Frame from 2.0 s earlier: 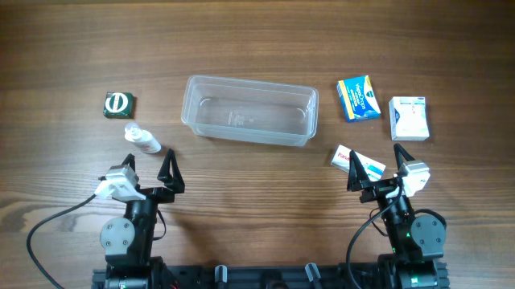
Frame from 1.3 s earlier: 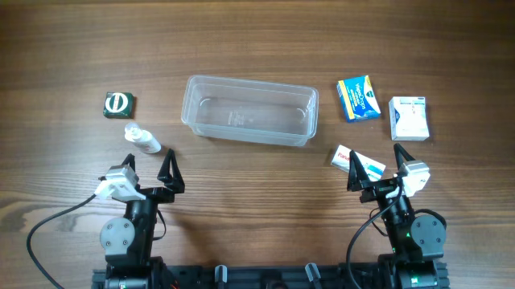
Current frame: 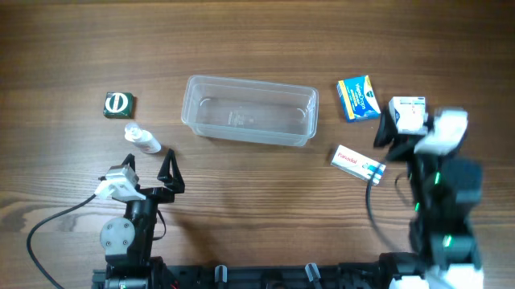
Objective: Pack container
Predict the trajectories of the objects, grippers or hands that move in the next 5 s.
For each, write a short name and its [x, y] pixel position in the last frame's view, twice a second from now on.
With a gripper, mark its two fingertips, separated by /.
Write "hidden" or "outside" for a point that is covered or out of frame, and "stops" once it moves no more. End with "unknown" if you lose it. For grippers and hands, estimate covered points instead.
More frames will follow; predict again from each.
blue and yellow VapoDrops box: [358, 99] [358, 99] [358, 99] [358, 99] [354, 97] [340, 91] [327, 86] [307, 90] [291, 103] [296, 103] [294, 108]
robot's right gripper: [387, 106]/[435, 109] [367, 73]/[409, 69] [350, 89]/[386, 82] [344, 103]/[376, 96] [343, 100]/[370, 96] [347, 97]/[374, 95] [346, 68]/[372, 71] [281, 94]/[305, 98] [278, 99]/[303, 106] [283, 97]/[309, 104] [281, 96]/[311, 103]

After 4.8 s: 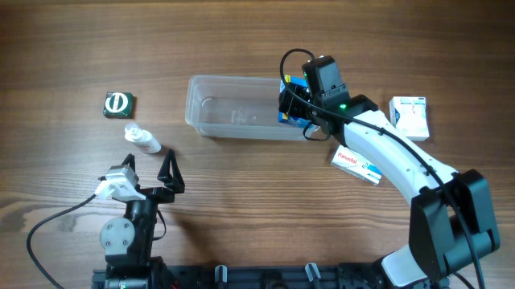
blue and yellow VapoDrops box: [296, 103] [290, 116] stops
robot's right gripper: [282, 96]/[310, 104] [281, 94]/[310, 102] [282, 80]/[319, 83] [398, 78]/[439, 90] [391, 110]/[428, 116] [391, 116]/[427, 120] [388, 120]/[425, 123] [395, 106]/[433, 111] [396, 104]/[434, 109] [392, 107]/[429, 113] [387, 113]/[420, 120]

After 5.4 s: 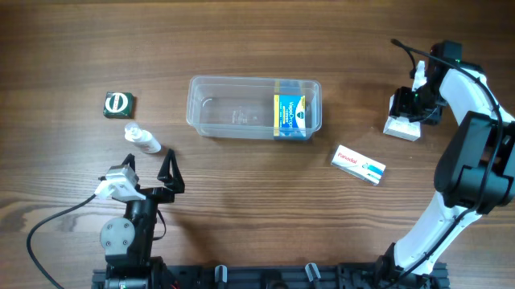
white box with dark blue label: [405, 118] [380, 91] [355, 64] [312, 81] [302, 99] [297, 107] stops
robot's right gripper: [392, 115]/[414, 120] [386, 102]/[410, 107] [337, 64]/[361, 62] [278, 82]/[302, 79] [280, 100]/[305, 100] [287, 100]/[313, 101] [286, 97]/[315, 99] [285, 97]/[315, 99] [312, 91]/[357, 90] [345, 134]/[392, 128] [341, 161]/[382, 156]

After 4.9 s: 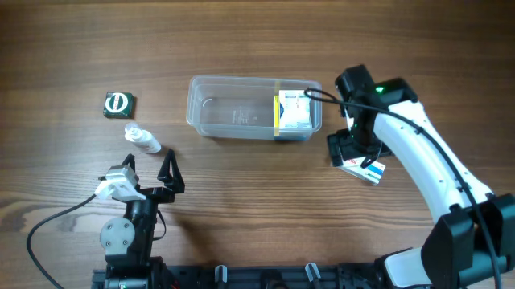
white Panadol box: [358, 165] [358, 165] [357, 165] [358, 165] [359, 164] [360, 163] [359, 163] [359, 162] [359, 162] [358, 159] [358, 141]
robot's right gripper: [341, 161]/[381, 153] [343, 154]/[382, 160] [338, 157]/[375, 151] [338, 151]/[370, 132] [334, 158]/[364, 139] [336, 159]/[372, 150] [316, 153]/[350, 166] [349, 142]/[361, 178] [356, 142]/[361, 178] [353, 142]/[359, 176] [353, 140]/[364, 153]

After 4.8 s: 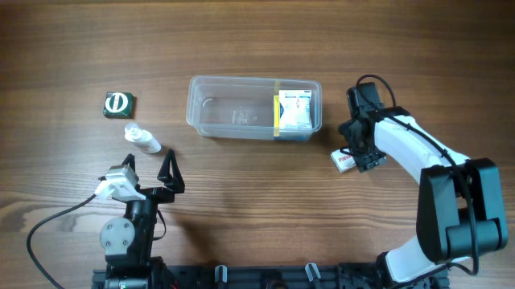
white Panadol box: [356, 155] [360, 121] [364, 87] [300, 60] hidden hidden hidden hidden hidden hidden hidden
robot's right gripper: [351, 137]/[364, 160] [353, 141]/[365, 150] [358, 77]/[373, 83] [290, 50]/[307, 44] [245, 72]/[255, 58] [238, 91]/[244, 76] [239, 100]/[243, 86] [239, 98]/[242, 84] [239, 98]/[241, 84] [239, 106]/[240, 92] [240, 107]/[242, 86]

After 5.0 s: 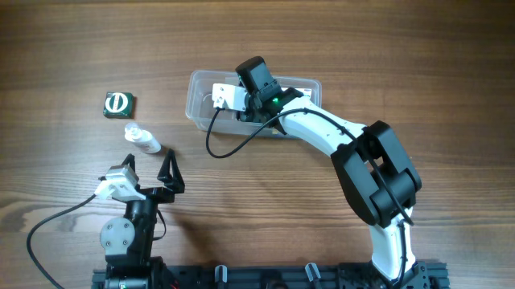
robot's left gripper: [132, 156]/[169, 151] [132, 156]/[169, 151] [132, 156]/[169, 151] [132, 156]/[169, 151] [130, 156]/[167, 150] [112, 148]/[153, 142] [54, 133]/[105, 111] [70, 114]/[112, 95] [67, 77]/[110, 64] [82, 85]/[122, 81] [95, 90]/[133, 87]
robot's right gripper: [240, 107]/[242, 86] [236, 103]/[238, 80] [247, 46]/[279, 3] [404, 12]/[459, 24] [399, 20]/[449, 31] stops

